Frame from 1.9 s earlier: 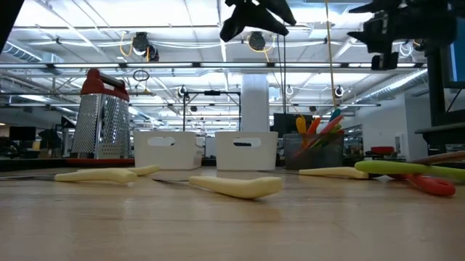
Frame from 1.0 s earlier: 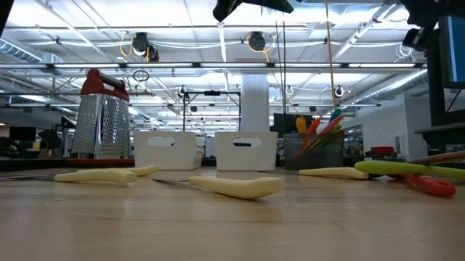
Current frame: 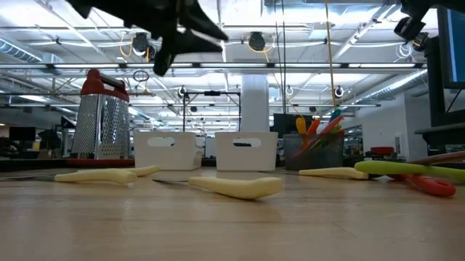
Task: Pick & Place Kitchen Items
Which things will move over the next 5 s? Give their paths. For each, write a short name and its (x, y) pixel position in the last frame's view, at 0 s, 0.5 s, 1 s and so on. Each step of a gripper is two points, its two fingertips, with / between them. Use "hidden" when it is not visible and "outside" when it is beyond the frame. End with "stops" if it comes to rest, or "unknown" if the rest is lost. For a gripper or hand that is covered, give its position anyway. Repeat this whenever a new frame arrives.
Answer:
brown wooden spoon: (450, 157) (450, 157) (450, 157) (450, 157) (450, 157) (450, 157) (450, 157) (450, 157) (445, 158) (430, 162) (401, 162)
robot's left gripper: (226, 50)/(229, 39) (184, 43)/(187, 34) (183, 44)/(186, 35) (180, 43)/(183, 33) (177, 37)/(179, 26) stops
robot's right gripper: outside outside outside outside outside (437, 23)/(438, 47) (443, 61)/(453, 78) (443, 129)/(464, 143) (450, 156)/outside (453, 175)/outside outside

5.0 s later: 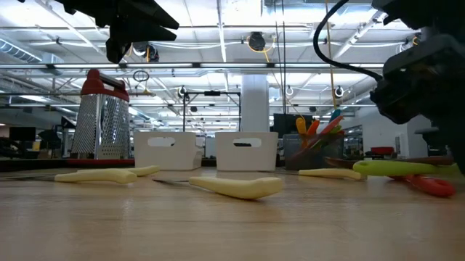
brown wooden spoon: (401, 162) (351, 114) (300, 67) (258, 37) (238, 35) (234, 33) (234, 34) (235, 34) (211, 50) (187, 65) (174, 82)
green plastic utensil: (409, 169) (413, 169) (417, 170) stops
robot's left gripper: (178, 35)/(179, 25) (177, 35)/(179, 25) (188, 11)/outside (207, 17)/outside (226, 33)/outside (237, 40)/(247, 4) (249, 39)/(257, 21) (262, 36)/(262, 34) (238, 49)/(238, 48) (197, 77)/(197, 76) (188, 97)/(188, 97)
robot's right gripper: outside (443, 69)/(447, 75) (307, 15)/(308, 22) (251, 47)/(252, 51) (230, 44)/(232, 49) (230, 42)/(231, 47) (229, 42)/(231, 46) (230, 43)/(232, 48) (231, 42)/(238, 60) (236, 35)/(241, 57) (236, 24)/(241, 48)

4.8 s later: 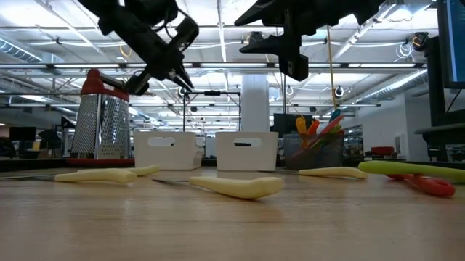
brown wooden spoon: (173, 75) (177, 94) (178, 109) (177, 118) (180, 127) (183, 136) (185, 142) stops
robot's left gripper: (194, 90)/(194, 89) (195, 108)/(195, 108) (193, 117)/(193, 117) (192, 115)/(192, 114) (190, 117)/(194, 114) (191, 122)/(201, 113) (191, 106)/(201, 96) (194, 56)/(200, 41) (189, 26)/(193, 6) (185, 16)/outside (184, 24)/(187, 6)
robot's right gripper: (236, 26)/(241, 50) (235, 21)/(239, 45) (233, 15)/(236, 39) (232, 14)/(235, 38) (232, 14)/(235, 38) (232, 14)/(235, 38) (234, 9)/(237, 34) (272, 3)/(270, 34) (382, 16)/(362, 53) outside outside

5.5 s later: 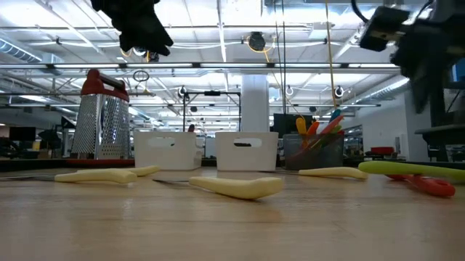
robot's left gripper: (171, 55)/(174, 46) (165, 69)/(168, 63) (162, 66)/(161, 57) (162, 68)/(162, 60) stops
robot's right gripper: (420, 113)/(458, 122) (406, 115)/(441, 123) (371, 79)/(399, 96) (325, 69)/(346, 83) (338, 89)/(367, 96) (269, 81)/(286, 93) (314, 87)/(333, 93) (436, 95)/outside (433, 138)/outside (438, 163)/outside (451, 197)/outside

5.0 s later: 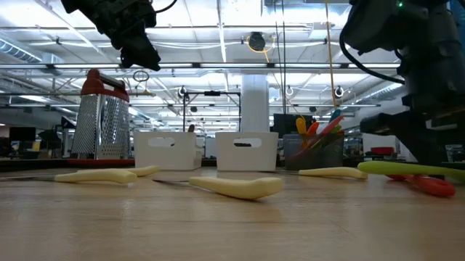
green plastic utensil: (419, 170) (419, 170) (419, 170) (419, 170) (419, 170) (419, 170) (422, 170) (428, 170) (430, 171) stops
robot's right gripper: (451, 197)/outside (456, 201)/outside (451, 196)/outside (456, 189)/outside (458, 195)/outside (454, 194)/outside (448, 194)/outside (437, 193)/outside (448, 194)/outside (453, 195)/outside (462, 205)/outside

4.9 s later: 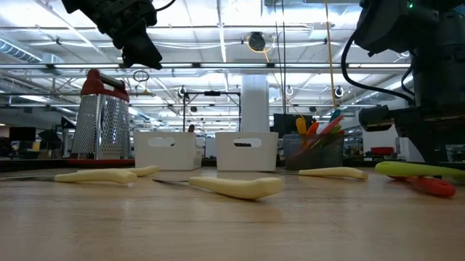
green plastic utensil: (432, 171) (441, 168) (451, 171) (452, 172) (449, 169) (435, 130) (347, 62) (272, 28) (259, 40) (258, 36) (258, 34)
robot's left gripper: (163, 69)/(162, 61) (164, 68)/(163, 60) (164, 68)/(163, 60) (164, 68)/(163, 60) (164, 68)/(164, 60) (164, 68)/(164, 60) (164, 69)/(166, 60) (183, 41)/(182, 27) (221, 32)/(221, 11) (246, 46)/(248, 7) (262, 49)/(265, 8)
robot's right gripper: (464, 205)/outside outside outside outside (460, 187)/outside (435, 157)/(441, 158) (334, 89)/(337, 92) (271, 41)/(272, 44) (258, 43)/(258, 47) (256, 38)/(256, 42) (256, 38)/(256, 41)

